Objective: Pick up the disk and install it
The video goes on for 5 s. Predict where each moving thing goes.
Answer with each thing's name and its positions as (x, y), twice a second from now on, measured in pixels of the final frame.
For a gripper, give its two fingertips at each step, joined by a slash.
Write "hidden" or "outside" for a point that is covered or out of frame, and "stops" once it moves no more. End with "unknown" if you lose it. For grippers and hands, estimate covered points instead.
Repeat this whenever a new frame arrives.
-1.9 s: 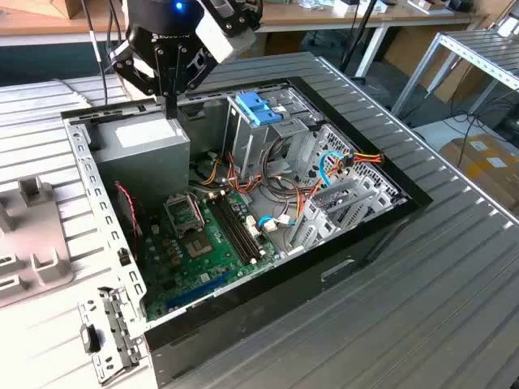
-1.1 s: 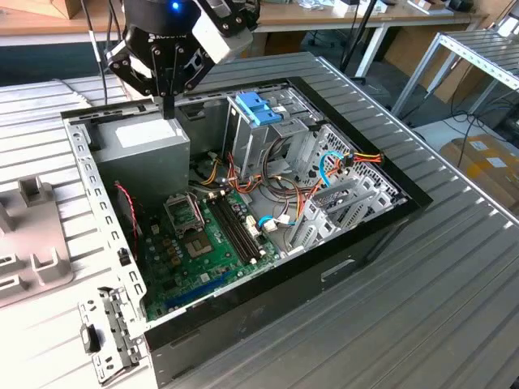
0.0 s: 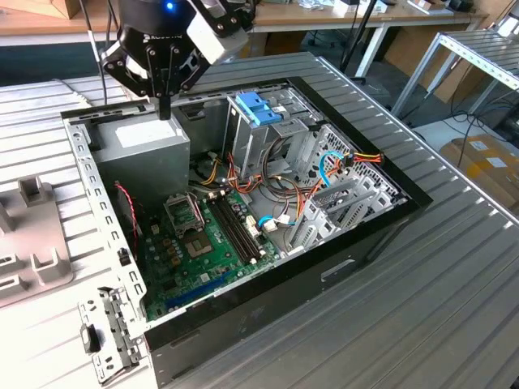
gripper: (169, 120)/(169, 120) (168, 120)/(168, 120) (167, 120)/(167, 120) (166, 120)/(166, 120) (165, 120)/(165, 121) (164, 121)/(164, 121) (163, 121)/(163, 121) (162, 121)/(161, 121) (161, 122)/(160, 122) stops

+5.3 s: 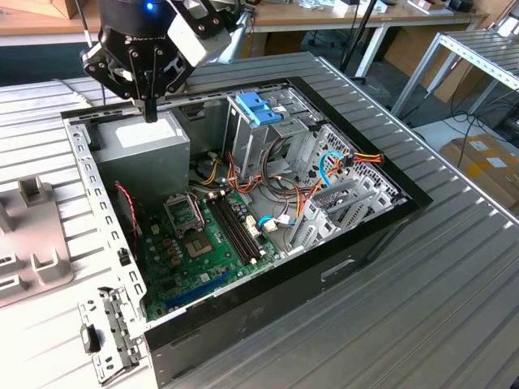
gripper: (156, 123)/(156, 123) (155, 123)/(154, 123) (153, 123)/(153, 123) (152, 124)/(151, 124) (151, 124)/(150, 124) (149, 124)/(149, 124) (148, 125)/(147, 125) (146, 125)/(146, 125) (145, 125)/(144, 125) stops

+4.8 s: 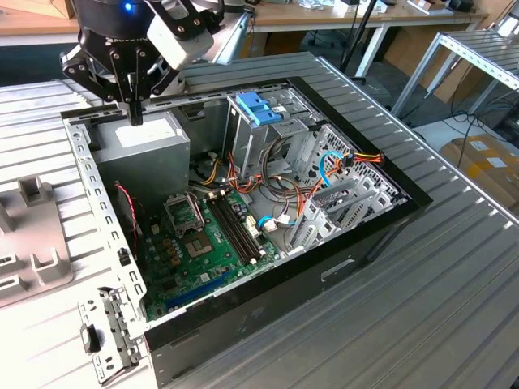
gripper: (143, 126)/(142, 126) (141, 126)/(141, 126) (140, 126)/(140, 126) (140, 126)/(139, 127) (139, 127)/(138, 127) (138, 127)/(137, 127) (136, 127)/(135, 128) (134, 128)/(134, 128) (133, 128)/(132, 128) (131, 129)/(130, 129) (128, 129)/(128, 129)

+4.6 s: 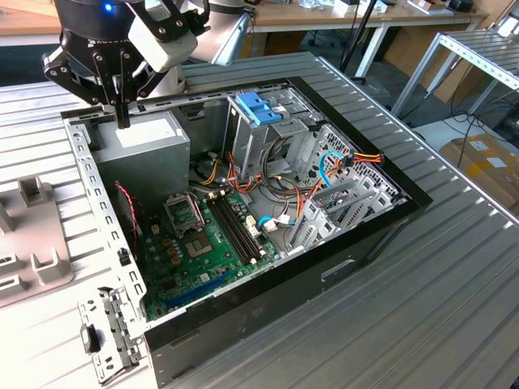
gripper: (130, 129)/(129, 129) (128, 129)/(128, 130) (127, 130)/(126, 130) (125, 130)/(125, 130) (124, 131)/(123, 131) (122, 131)/(121, 131) (118, 132)/(118, 132) (114, 133)/(114, 133) (111, 134)/(111, 134) (109, 135)/(108, 135) (107, 135)/(106, 135)

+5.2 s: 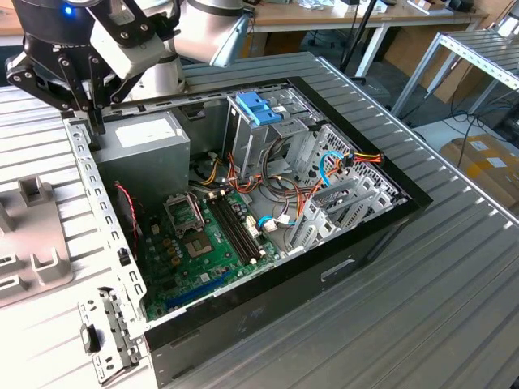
gripper: (106, 136)/(106, 136) (105, 136)/(104, 136) (102, 137)/(102, 137) (100, 137)/(100, 137) (97, 138)/(97, 138) (94, 139)/(93, 139) (91, 140)/(91, 140) (88, 141)/(88, 141) (86, 141)/(85, 141) (83, 142)/(83, 142) (80, 143)/(80, 143)

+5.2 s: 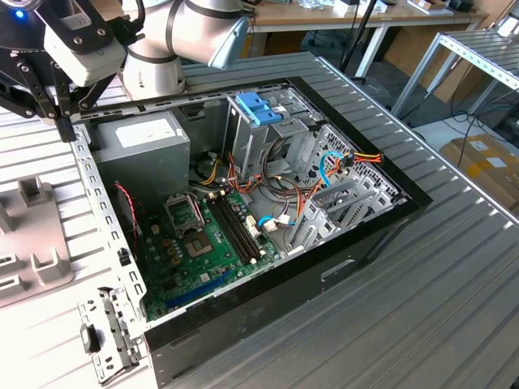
gripper: (78, 143)/(78, 143) (75, 144)/(74, 144) (72, 145)/(71, 145) (69, 146)/(68, 146) (66, 147)/(65, 147) (63, 147)/(62, 147) (60, 148)/(59, 148) (57, 149)/(56, 149) (52, 150)/(51, 150) (48, 151)/(47, 151) (43, 152)/(43, 152)

